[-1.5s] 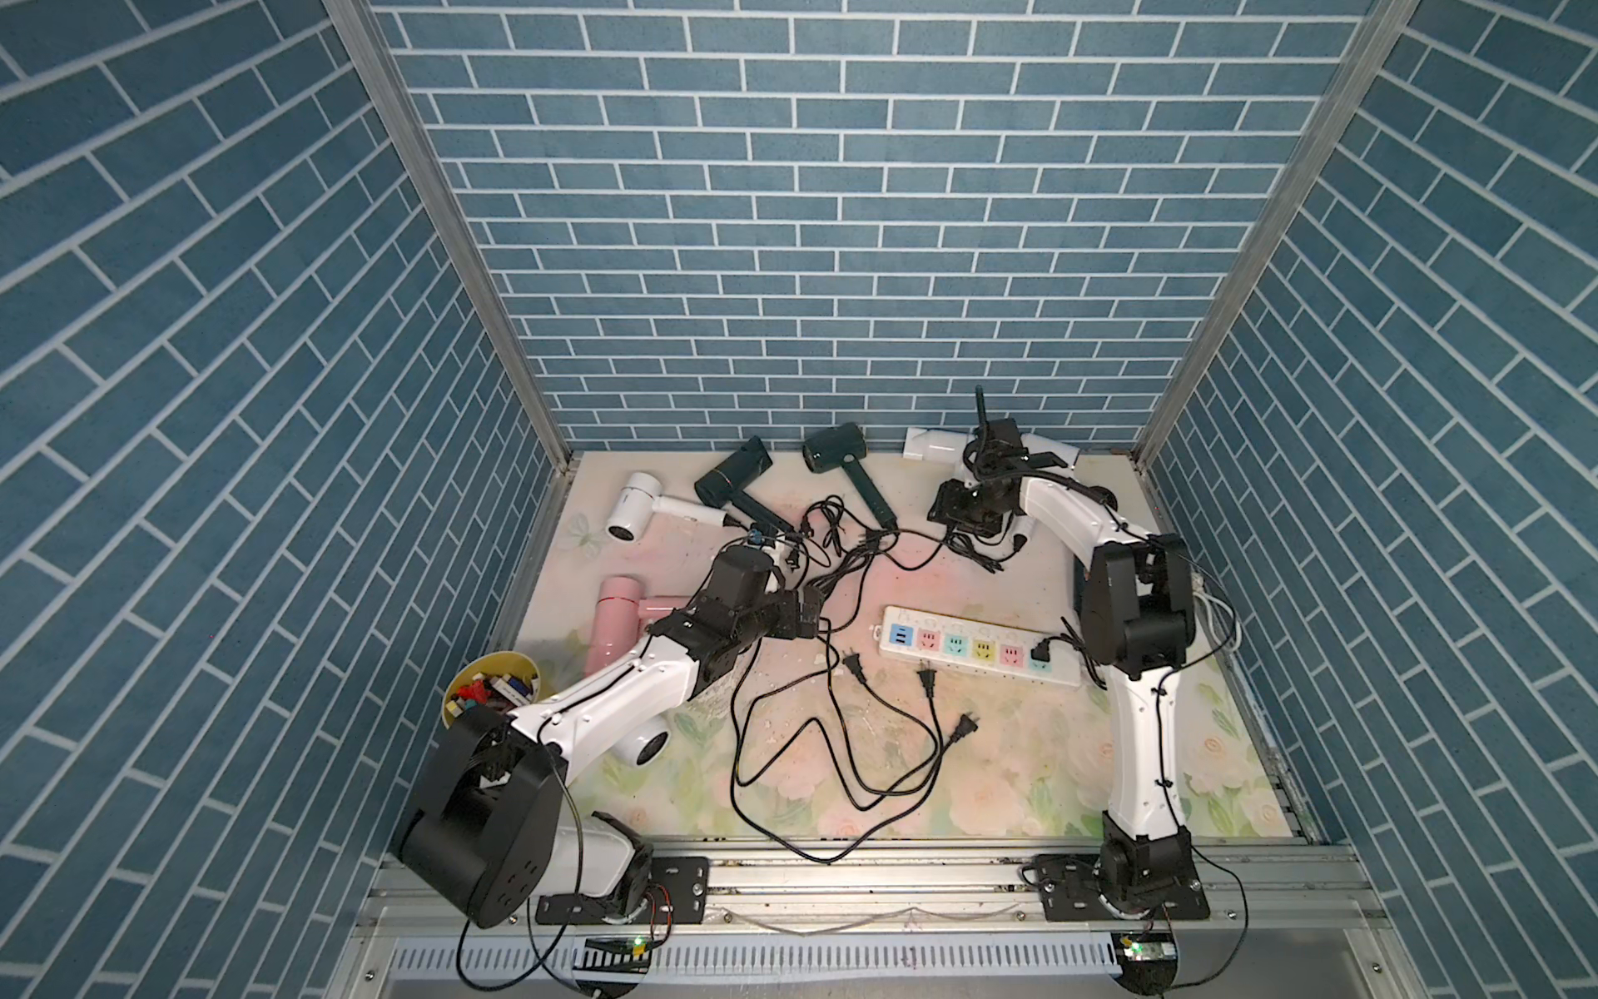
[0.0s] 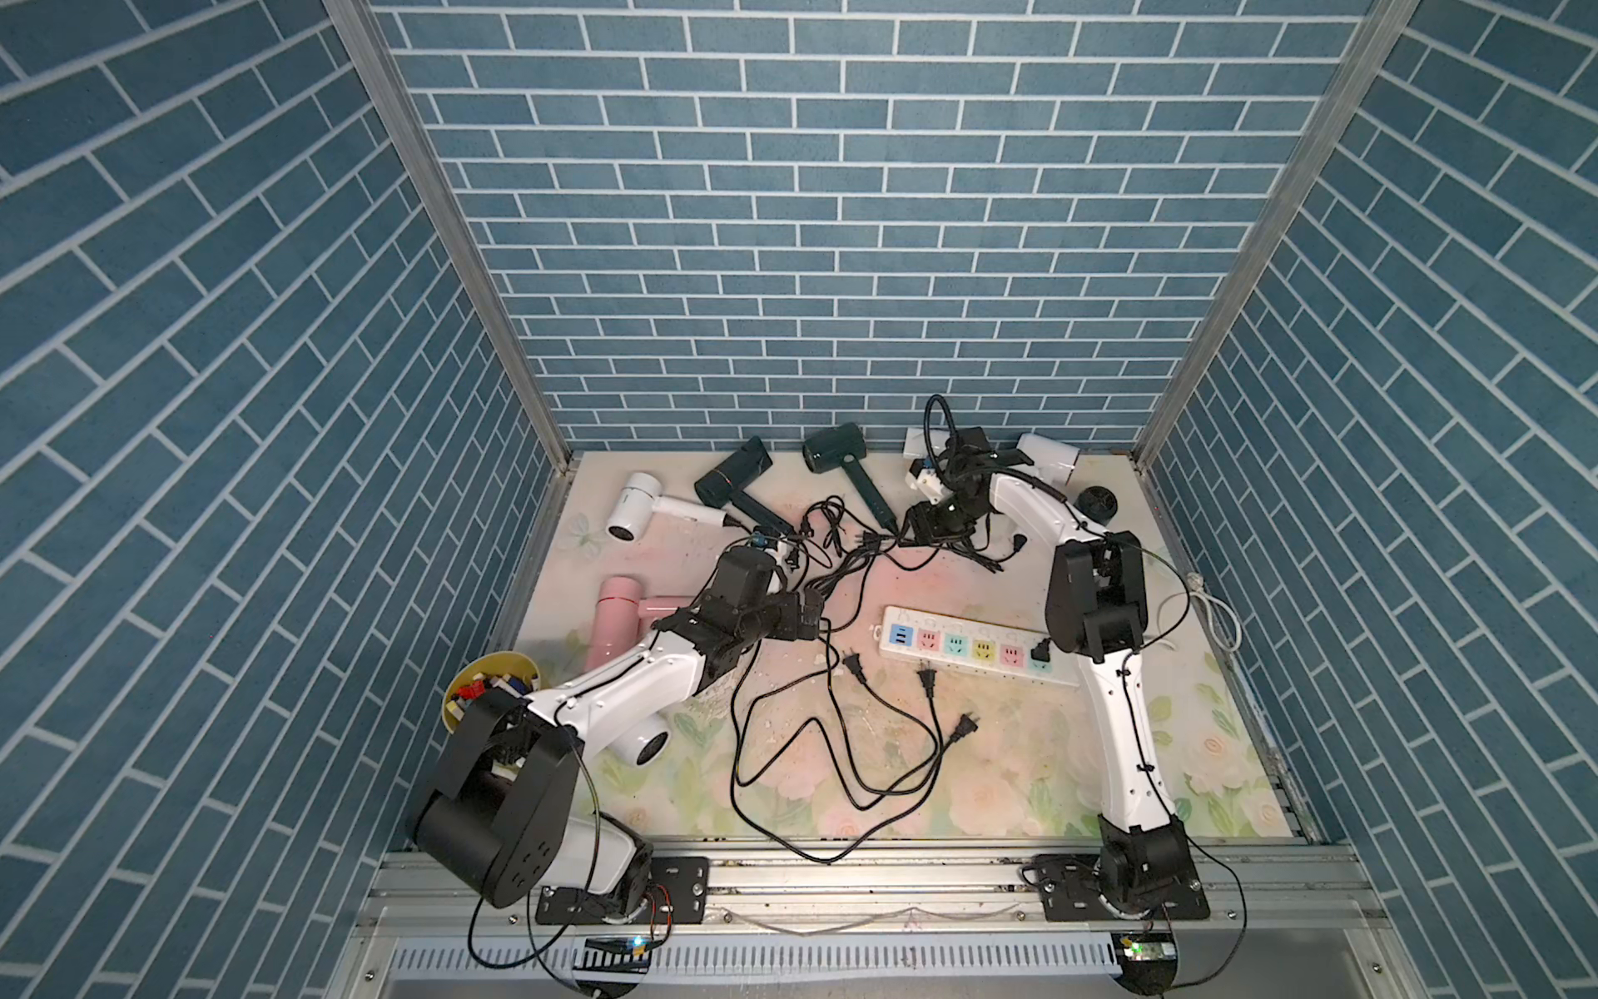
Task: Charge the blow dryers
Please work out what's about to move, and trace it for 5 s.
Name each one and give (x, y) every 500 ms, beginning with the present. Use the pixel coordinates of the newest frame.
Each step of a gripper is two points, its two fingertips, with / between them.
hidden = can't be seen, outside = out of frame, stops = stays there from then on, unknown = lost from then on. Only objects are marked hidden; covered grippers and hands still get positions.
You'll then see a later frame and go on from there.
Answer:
black plug with cord: (989, 562) (989, 562) (989, 562) (989, 562) (974, 558) (952, 566) (945, 593) (944, 604) stops
robot's right gripper: (897, 544)/(922, 540) (897, 548)/(914, 542) (899, 549)/(918, 541) (914, 546)/(915, 545) (938, 538)/(940, 537) (974, 585)/(976, 584) (974, 578)/(1000, 573) (950, 597)/(980, 605) (953, 593)/(984, 608) (946, 583)/(968, 585) (939, 622)/(961, 616)

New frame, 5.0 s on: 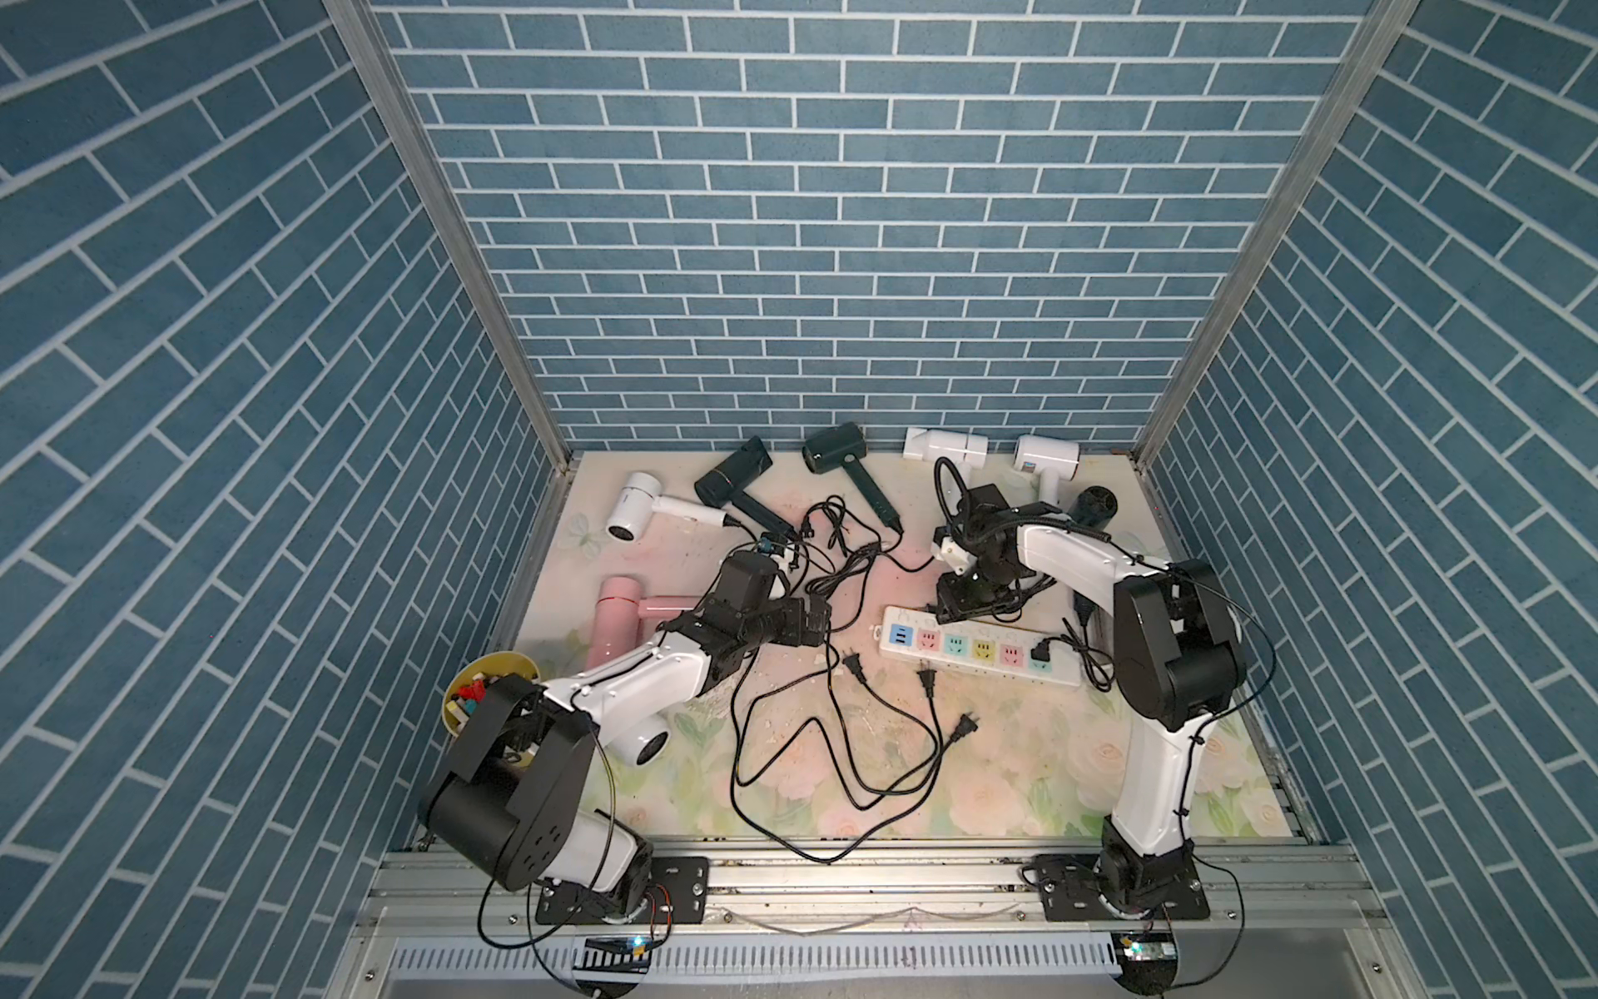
black plug with cord: (944, 607) (940, 607) (936, 607) (935, 603) (939, 591) (943, 579) (939, 569) (936, 565) (934, 569) (934, 579) (934, 589)
robot's left gripper: (775, 602)/(829, 609) (775, 604)/(830, 611) (775, 606)/(830, 613) (775, 606)/(830, 613) (776, 605)/(831, 613) (800, 587)/(851, 597) (878, 542)/(912, 549) (913, 548)/(934, 552) (923, 551)/(933, 553) (927, 552)/(933, 553) (909, 564)/(916, 562)
robot's right gripper: (939, 622)/(961, 616) (942, 611)/(965, 603) (940, 623)/(962, 612) (936, 614)/(958, 599) (927, 602)/(938, 594) (936, 593)/(941, 591) (932, 577)/(936, 576) (927, 573)/(930, 572) (927, 580)/(929, 579) (927, 579)/(930, 578) (936, 581)/(948, 579)

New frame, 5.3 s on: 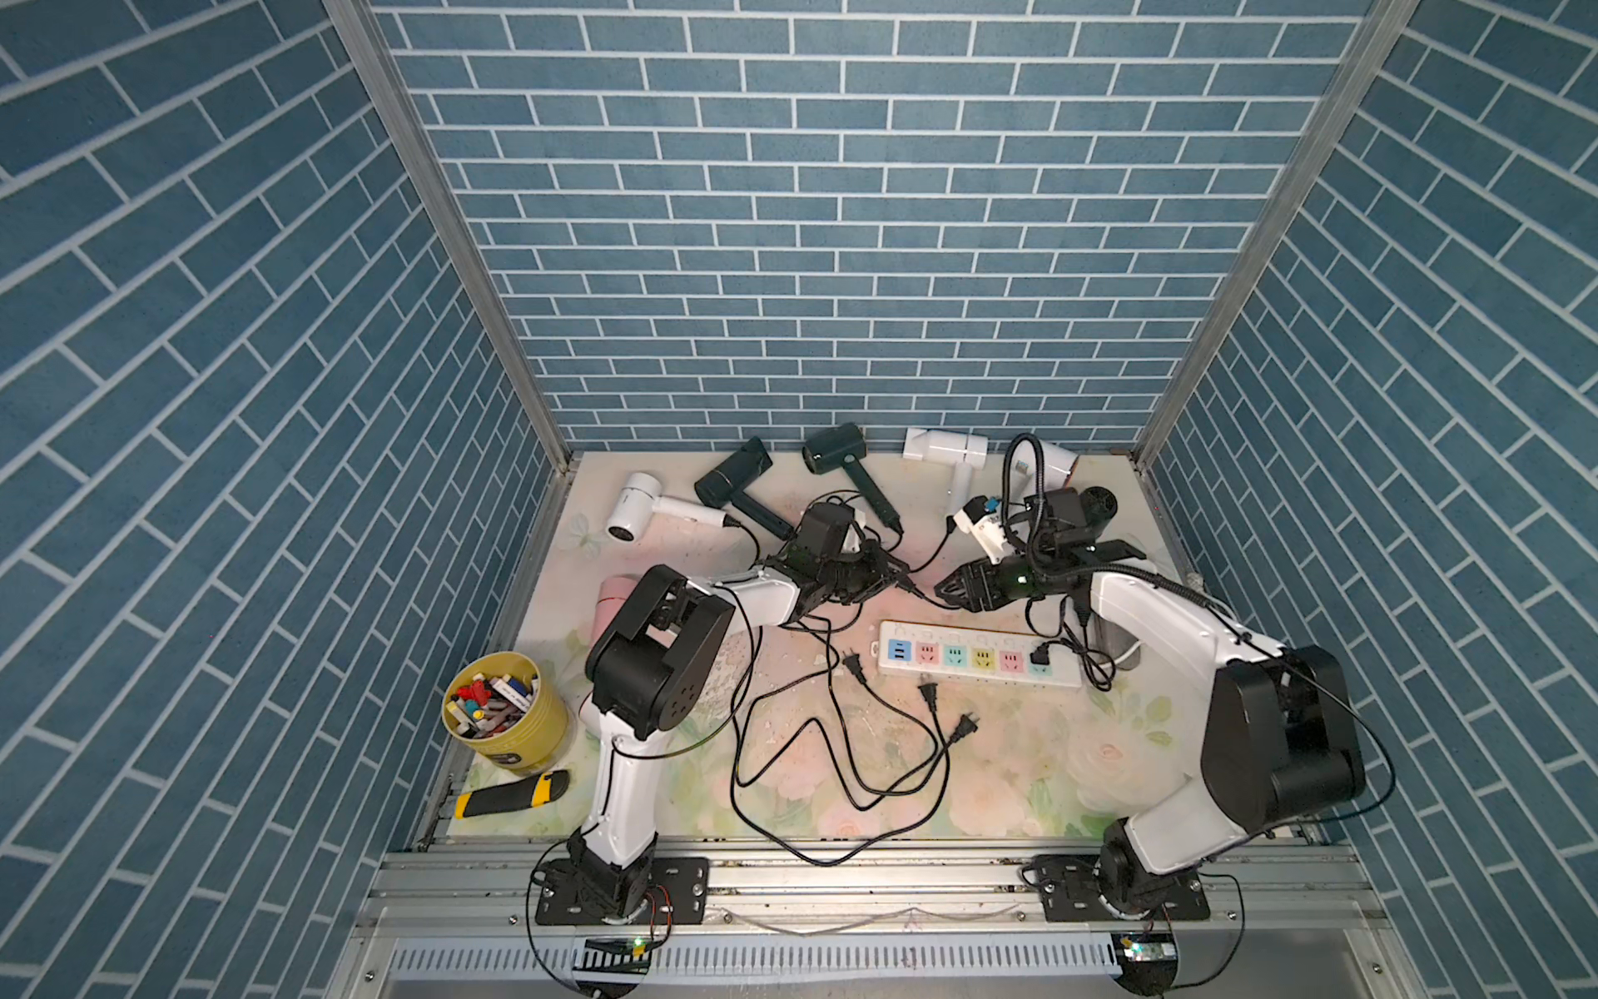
robot's left gripper: (900, 573)/(908, 568) (916, 571)/(922, 563) (926, 585)/(929, 578) (934, 583)/(937, 575) (937, 588)/(939, 582) (932, 592)/(935, 584) (855, 585)/(889, 555) (887, 587)/(922, 603) (929, 594)/(950, 609) (934, 599)/(950, 610) (946, 609)/(952, 614)
robot's right gripper: (935, 591)/(956, 583) (917, 622)/(938, 614) (922, 599)/(944, 598) (937, 584)/(950, 588) (942, 573)/(952, 576) (944, 573)/(951, 576) (939, 572)/(947, 577) (944, 583)/(953, 589) (940, 600)/(949, 607) stops

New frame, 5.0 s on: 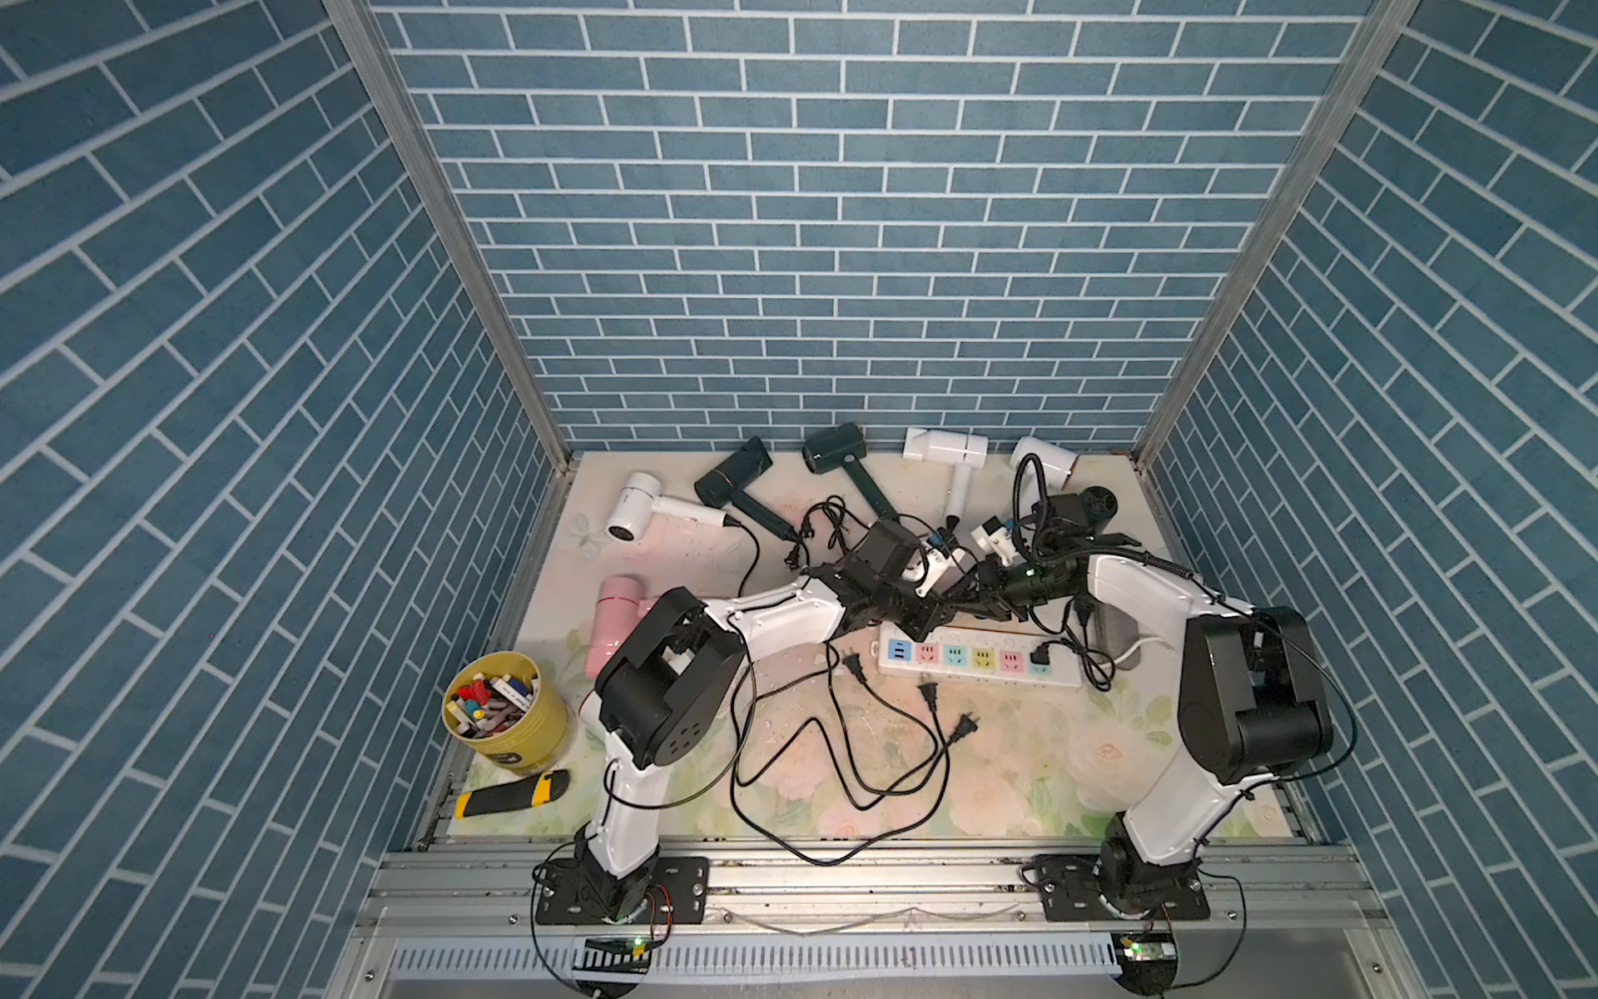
black plug with cord: (949, 599) (951, 599) (959, 599) (959, 600) (969, 615) (993, 640) (1012, 649) stops
robot's left gripper: (946, 609)/(952, 614) (945, 608)/(949, 611) (944, 609)/(948, 611) (947, 608)/(951, 611) (913, 574)/(962, 604) (805, 601)/(863, 614) (775, 609)/(833, 620) stops
robot's right gripper: (941, 600)/(950, 607) (939, 594)/(955, 606) (950, 591)/(960, 602) (950, 593)/(954, 598) (958, 614)/(964, 617) (994, 639)/(1004, 640) (1009, 642)/(1019, 643) (1015, 641)/(1025, 642) stops

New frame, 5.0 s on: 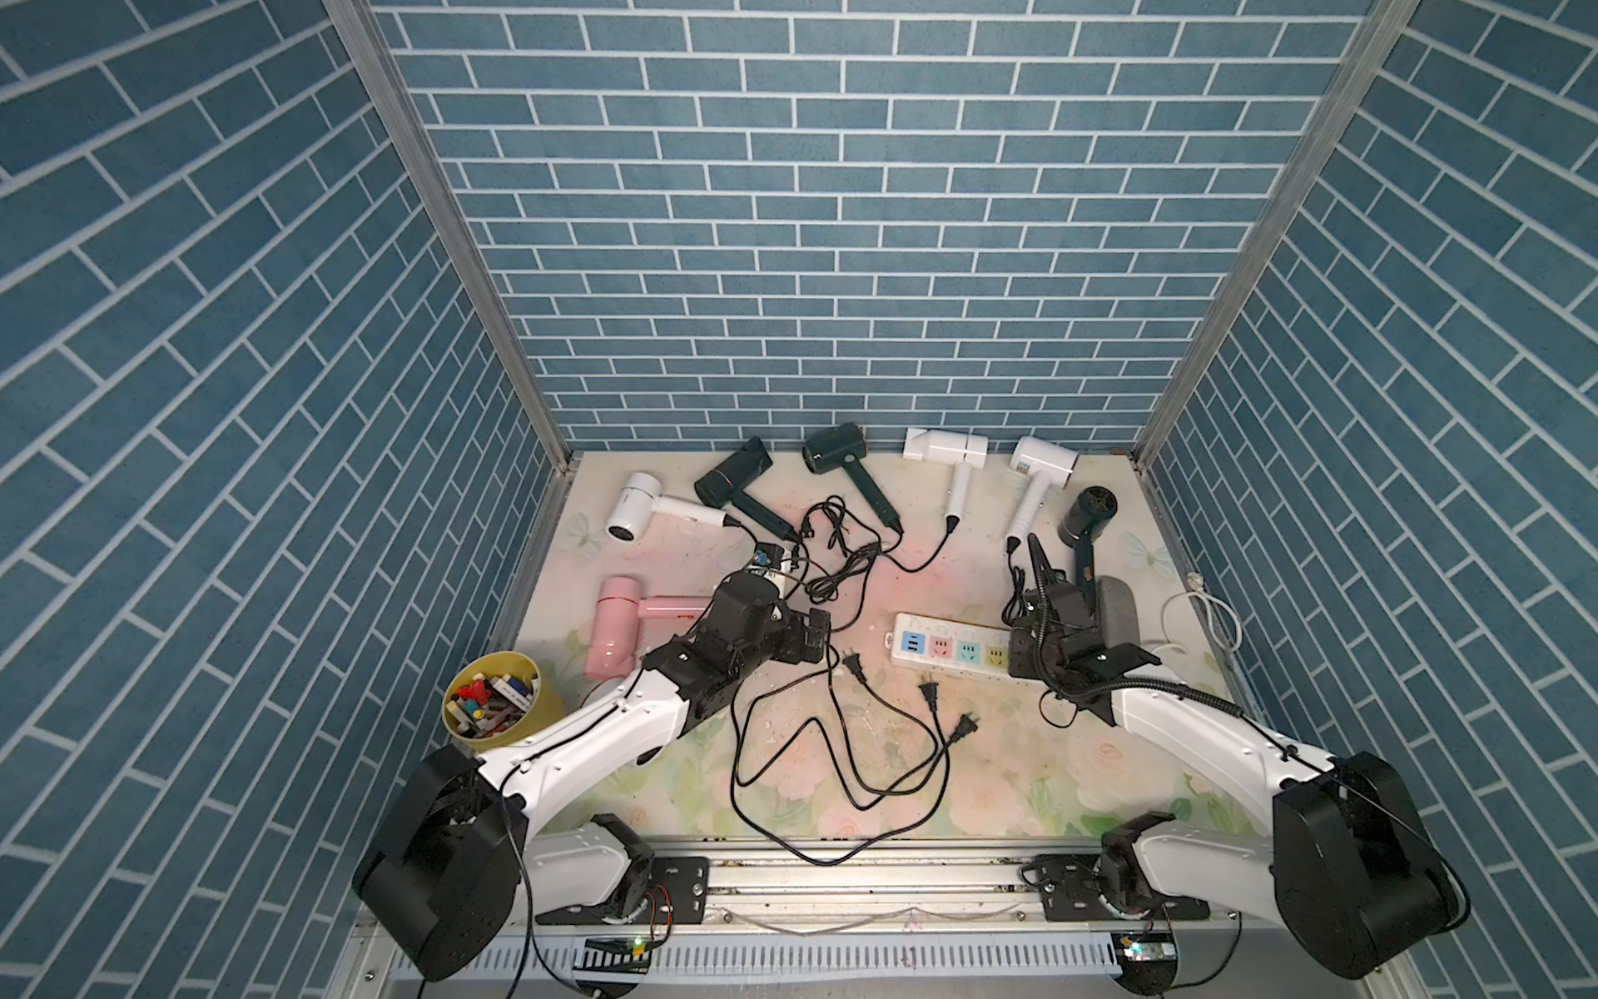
white power strip: (991, 652) (991, 652) (986, 652) (986, 652) (986, 652) (977, 630) (971, 622) (972, 634) stops
black plug with cord: (1021, 652) (1021, 652) (1014, 649) (1014, 649) (1014, 649) (1006, 626) (1001, 616) (1001, 626) stops
robot's left gripper: (768, 605)/(827, 615) (769, 604)/(828, 615) (769, 606)/(828, 617) (768, 607)/(827, 618) (768, 606)/(828, 617) (769, 602)/(828, 613) (771, 605)/(829, 617) (776, 608)/(834, 620) (773, 599)/(831, 612) (758, 594)/(818, 608) (723, 598)/(788, 608)
robot's right gripper: (1024, 645)/(1033, 646) (1022, 647)/(1032, 648) (1015, 651)/(1025, 653) (1014, 655)/(1024, 657) (1014, 654)/(1024, 655) (1000, 619)/(1009, 620) (995, 615)/(1004, 616) (997, 631)/(1006, 631) (988, 634)/(1027, 639) (1008, 606)/(1068, 615) (1021, 625)/(1085, 643)

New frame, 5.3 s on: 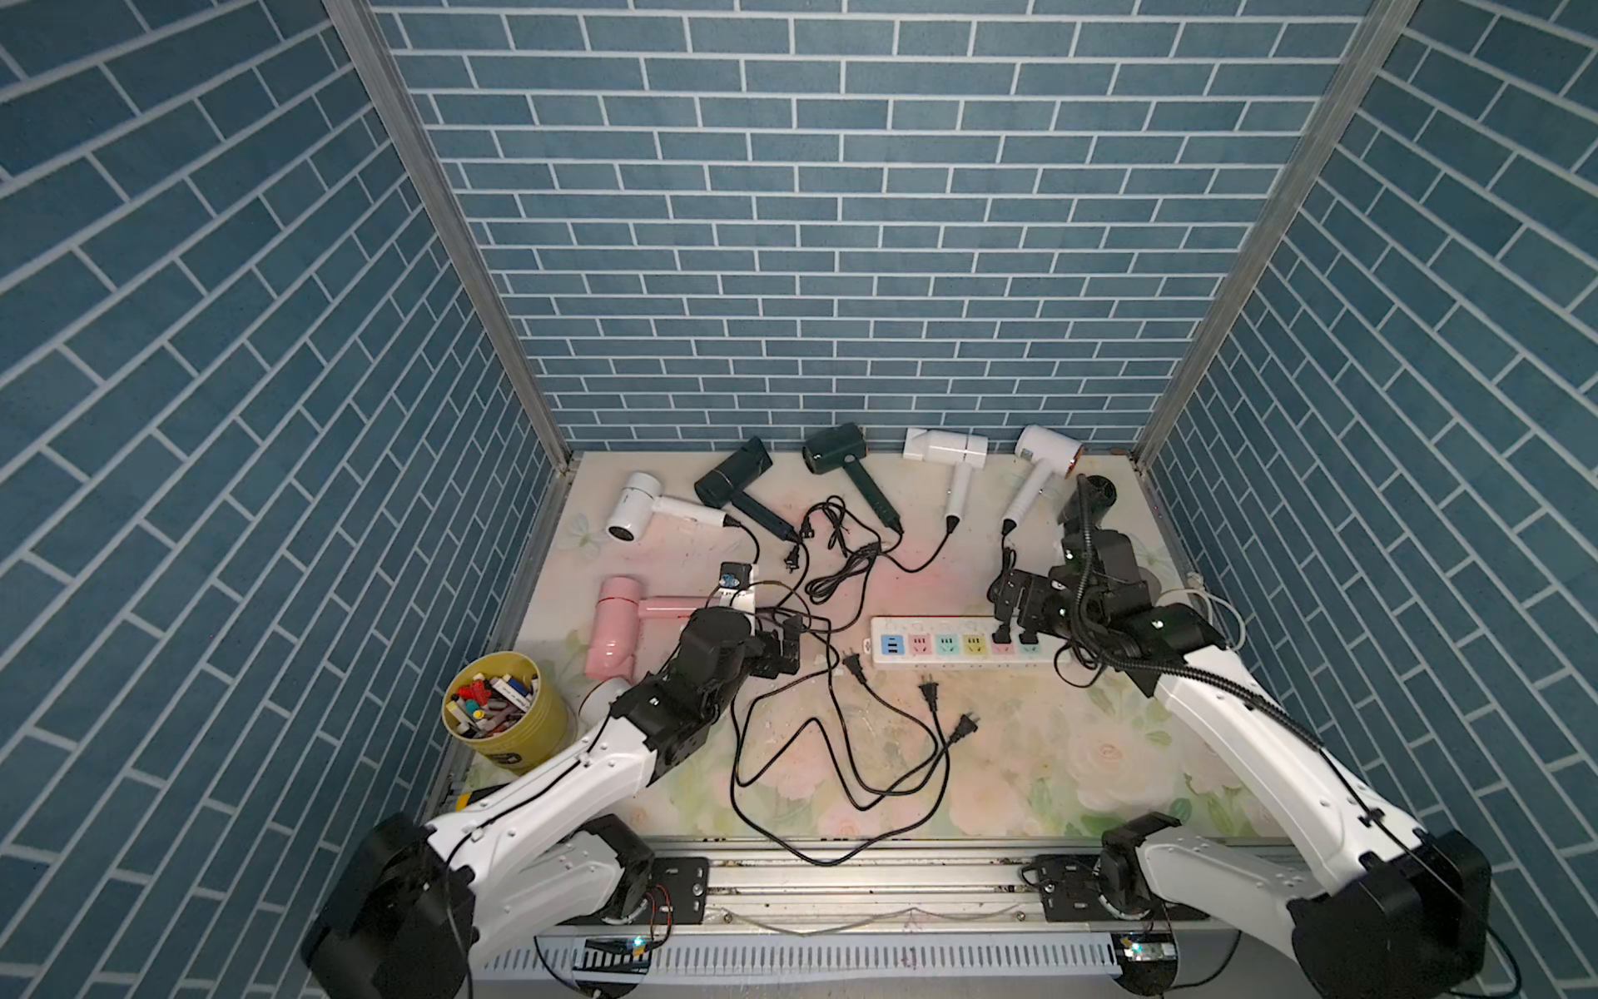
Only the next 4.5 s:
bundled black cord: (844, 569) (844, 569) (844, 569) (844, 569) (845, 569) (848, 568) (851, 568) (859, 571) (882, 591) (891, 594)
robot's left gripper: (738, 608)/(801, 617) (773, 605)/(830, 612) (793, 588)/(843, 599) (831, 584)/(870, 596) (854, 596)/(870, 603) (853, 574)/(855, 574) (823, 560)/(825, 560) (811, 565)/(813, 565) (813, 564)/(815, 565) (795, 555)/(828, 560)
robot's right gripper: (993, 589)/(1054, 605) (933, 560)/(974, 569) (926, 556)/(953, 563) (921, 544)/(947, 551) (917, 550)/(940, 557) (915, 551)/(938, 558) (880, 532)/(901, 534) (866, 576)/(882, 574) (933, 593)/(944, 591) (943, 550)/(959, 550)

